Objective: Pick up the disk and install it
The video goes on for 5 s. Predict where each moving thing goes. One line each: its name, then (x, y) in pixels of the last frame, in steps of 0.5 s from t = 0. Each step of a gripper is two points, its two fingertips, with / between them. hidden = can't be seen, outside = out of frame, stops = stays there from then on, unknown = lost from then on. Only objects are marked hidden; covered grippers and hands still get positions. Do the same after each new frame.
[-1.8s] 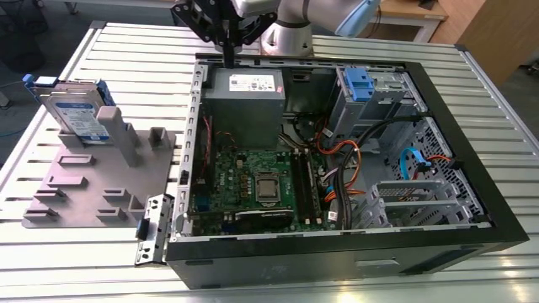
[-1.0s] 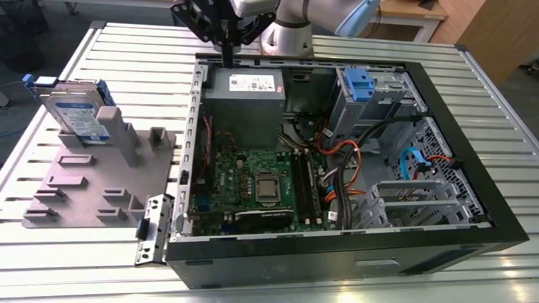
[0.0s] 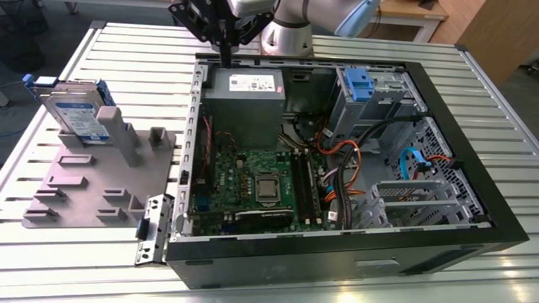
black two-finger gripper: (224, 67)/(228, 67) (223, 67)/(227, 67) (221, 67)/(225, 67) (220, 67)/(224, 67) (218, 67)/(222, 67) (217, 67)/(221, 67) (216, 67)/(220, 67) (214, 67)/(218, 67) (212, 67)/(216, 67) (209, 67)/(213, 67) (206, 67)/(210, 67)

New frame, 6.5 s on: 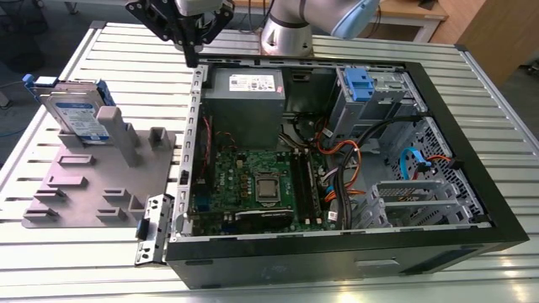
black two-finger gripper: (190, 66)/(195, 66) (183, 67)/(188, 67) (176, 67)/(181, 67) (169, 67)/(174, 67) (165, 67)/(169, 67) (164, 67)/(168, 67) (163, 67)/(167, 67) (161, 67)/(166, 67) (157, 69)/(162, 69) (152, 70)/(157, 70) (147, 71)/(152, 71)

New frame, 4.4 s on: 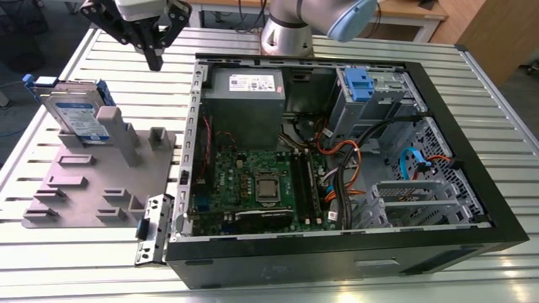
black two-finger gripper: (153, 70)/(157, 70) (148, 71)/(153, 71) (141, 72)/(146, 72) (134, 74)/(139, 74) (127, 74)/(132, 74) (120, 75)/(125, 75) (113, 75)/(118, 75) (108, 76)/(113, 76) (105, 76)/(110, 76) stops

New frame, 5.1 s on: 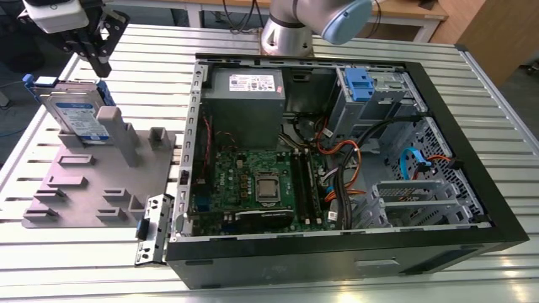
black two-finger gripper: (100, 77)/(105, 77) (100, 77)/(105, 77) (99, 77)/(104, 77) (95, 77)/(100, 77) (90, 76)/(96, 76) (85, 76)/(90, 76) (82, 76)/(87, 76) (80, 76)/(85, 76) stops

